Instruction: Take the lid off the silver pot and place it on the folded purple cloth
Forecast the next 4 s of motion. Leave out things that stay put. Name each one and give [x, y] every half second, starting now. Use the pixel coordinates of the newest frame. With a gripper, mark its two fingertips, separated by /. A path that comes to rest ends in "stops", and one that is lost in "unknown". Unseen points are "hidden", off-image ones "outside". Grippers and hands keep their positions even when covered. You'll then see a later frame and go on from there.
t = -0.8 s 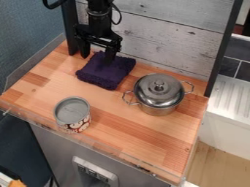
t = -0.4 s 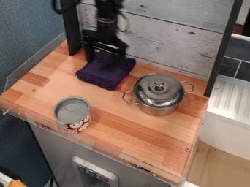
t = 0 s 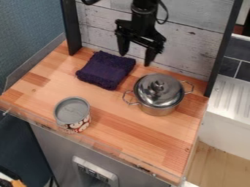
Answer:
silver pot lid: [159, 90] [159, 90] [159, 90] [159, 90] [143, 74] [122, 61] [106, 69] [105, 72] [105, 71]
black robot gripper: [123, 55]/[146, 66] [132, 66]/[151, 74] [141, 77]/[155, 82] [151, 88]/[159, 91] [137, 74]/[145, 75] [116, 60]/[125, 61] [100, 68]/[108, 69] [98, 70]/[109, 72] [92, 66]/[112, 70]

